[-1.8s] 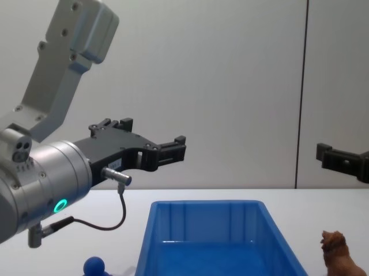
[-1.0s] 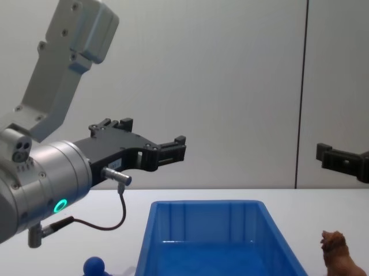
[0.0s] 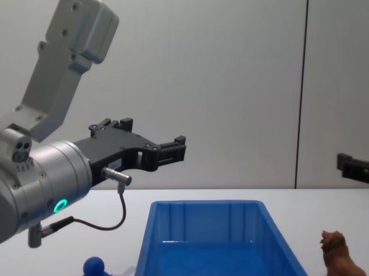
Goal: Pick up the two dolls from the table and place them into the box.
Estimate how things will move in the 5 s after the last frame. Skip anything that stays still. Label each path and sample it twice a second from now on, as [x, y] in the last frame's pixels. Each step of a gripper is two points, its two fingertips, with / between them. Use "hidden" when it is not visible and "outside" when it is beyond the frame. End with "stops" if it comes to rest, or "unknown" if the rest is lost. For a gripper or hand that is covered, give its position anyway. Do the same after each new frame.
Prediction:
pink toy pig: hidden hidden hidden hidden hidden hidden hidden [339, 178] [287, 169] [251, 205] [215, 242]
right gripper: [342, 159]/[368, 146] [368, 190]/[368, 177] [368, 224]/[368, 211] [368, 255]/[368, 242] [368, 269]/[368, 257] outside outside [330, 186]/[349, 179] [279, 170]/[306, 163] [259, 179]/[294, 170] [238, 189]/[283, 176]

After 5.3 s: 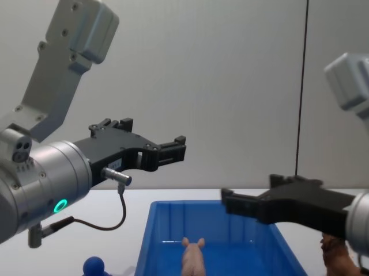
brown toy lion: [342, 265] [342, 265] [342, 265] [342, 265] [337, 248] [332, 231] [321, 220] [289, 233] [256, 246] [230, 256] [230, 256]
right gripper: [226, 194]/[276, 179] [256, 218]/[306, 203] [287, 241]/[336, 227] [317, 265]/[366, 250] [317, 251]/[358, 238] [318, 236]/[349, 226] [311, 223]/[338, 215] [279, 215]/[313, 204] [247, 206]/[289, 193] [227, 197]/[276, 182] [259, 186]/[310, 172]

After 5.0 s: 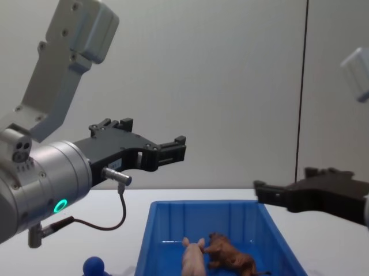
blue toy duck: [96, 274] [96, 274] [96, 274] [96, 274] [96, 274] [96, 274] [96, 274] [96, 274] [98, 266] [107, 223] [123, 214]
left gripper: [127, 123]/[181, 141] [127, 123]/[181, 142] [114, 134]/[168, 152] [93, 152]/[146, 168] [76, 184]/[129, 200] [64, 214]/[114, 229] [70, 232]/[110, 243] [77, 251]/[106, 257] [84, 256]/[105, 260] [93, 212]/[112, 215] [113, 178]/[138, 182]
right gripper: [259, 186]/[310, 172] [303, 186]/[355, 174] [321, 187]/[368, 174] [329, 187]/[368, 175] stops

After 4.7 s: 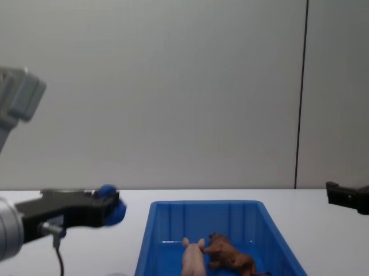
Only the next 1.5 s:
blue toy duck: [110, 206] [132, 219] [154, 232] [171, 242]
left gripper: [97, 195]/[115, 198] [124, 167]/[152, 172] [150, 139]/[189, 146] [172, 116]/[219, 125]

